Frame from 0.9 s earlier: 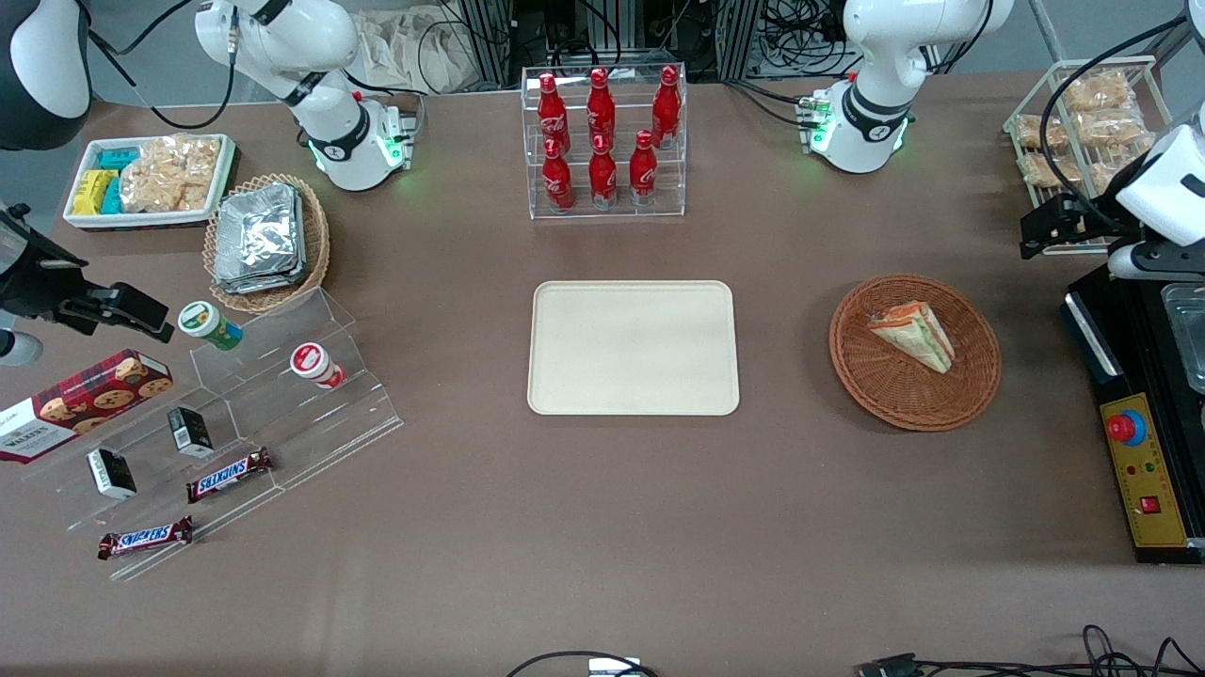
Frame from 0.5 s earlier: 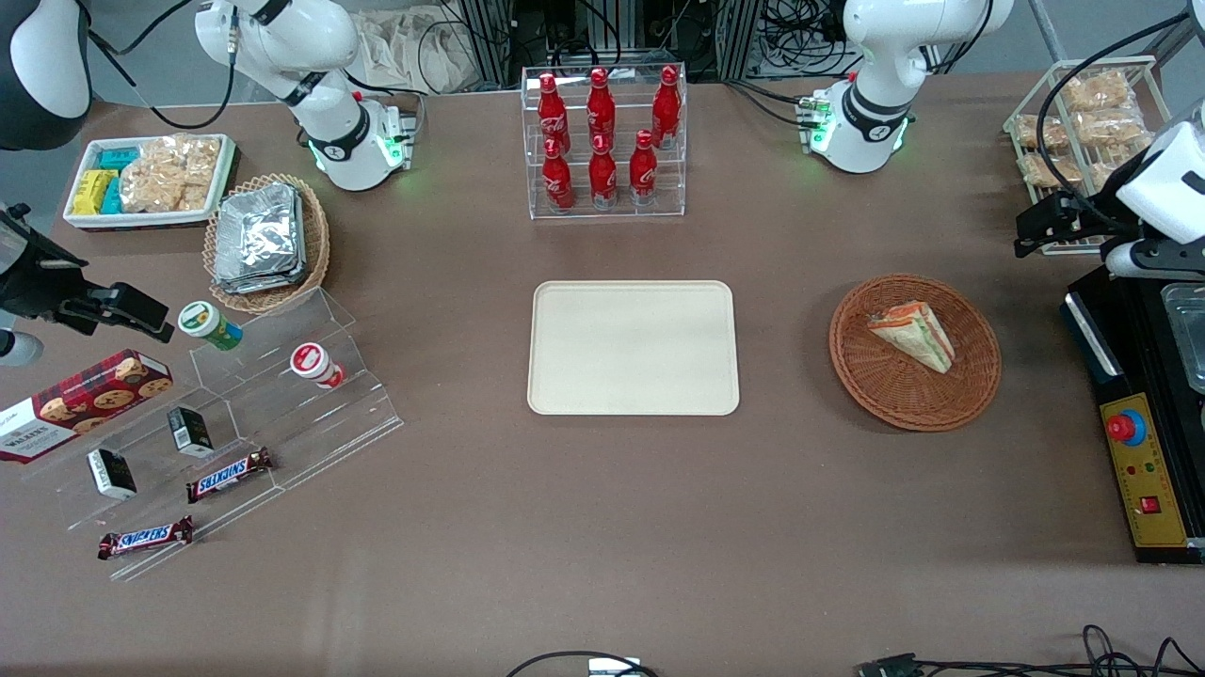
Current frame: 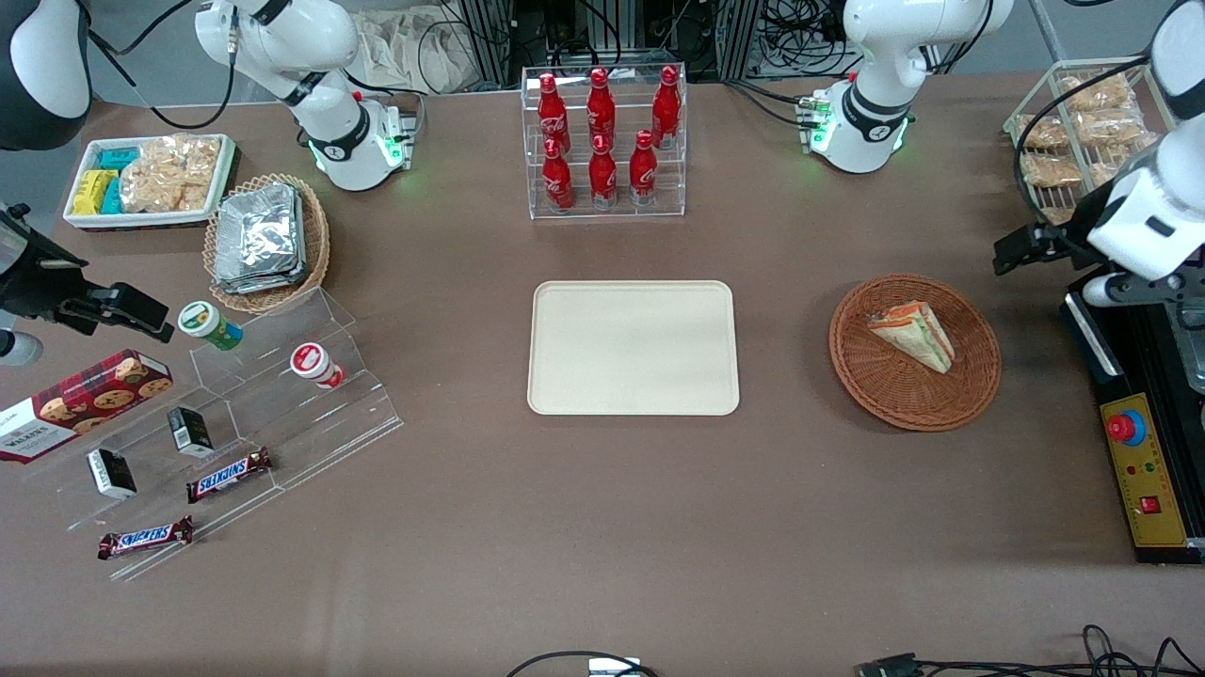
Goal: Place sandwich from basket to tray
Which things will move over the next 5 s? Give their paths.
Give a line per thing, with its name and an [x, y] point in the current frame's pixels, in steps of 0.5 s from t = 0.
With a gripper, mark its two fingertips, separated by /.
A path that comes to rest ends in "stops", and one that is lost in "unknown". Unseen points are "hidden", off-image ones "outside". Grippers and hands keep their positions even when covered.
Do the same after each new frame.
wrapped triangular sandwich: [915, 335] [915, 335] [915, 335] [915, 335] [915, 335] [915, 335] [920, 332] [937, 322] [931, 321] [882, 325] [797, 331]
gripper: [998, 269]/[1070, 263] [958, 296]/[1014, 277] [935, 311]/[979, 286] [915, 321]/[953, 294] [902, 334]/[937, 308] [897, 335]/[922, 316] [905, 325]/[913, 320] [932, 300]/[941, 299] [924, 299]/[934, 300] [882, 297]/[893, 299] [789, 304]/[799, 305]

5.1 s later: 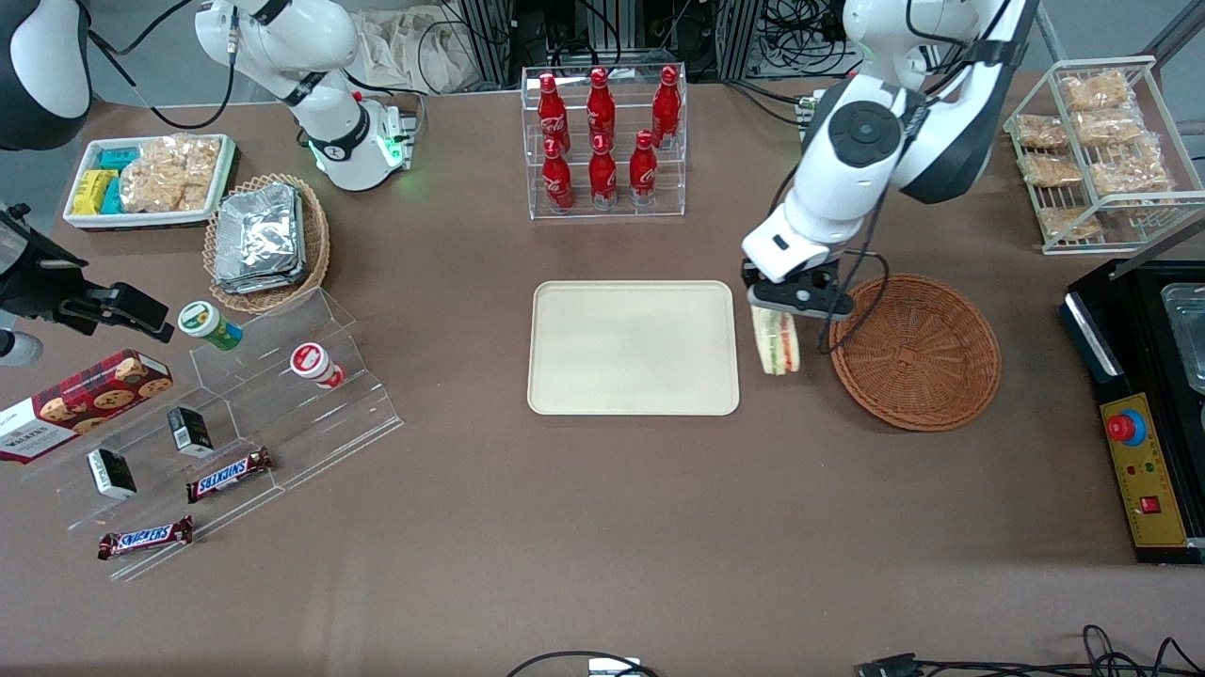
wrapped triangular sandwich: [776, 333] [733, 338] [717, 339] [705, 340] [693, 340] stops
gripper: [768, 306]/[778, 307] [721, 310]/[731, 312] [702, 320]/[711, 322] [685, 314]/[694, 316] [685, 323]/[694, 325] [666, 325]/[707, 332] [685, 366]/[739, 358] [759, 405]/[816, 385] [797, 410]/[855, 386] [853, 396]/[916, 377] [930, 346]/[1002, 338]

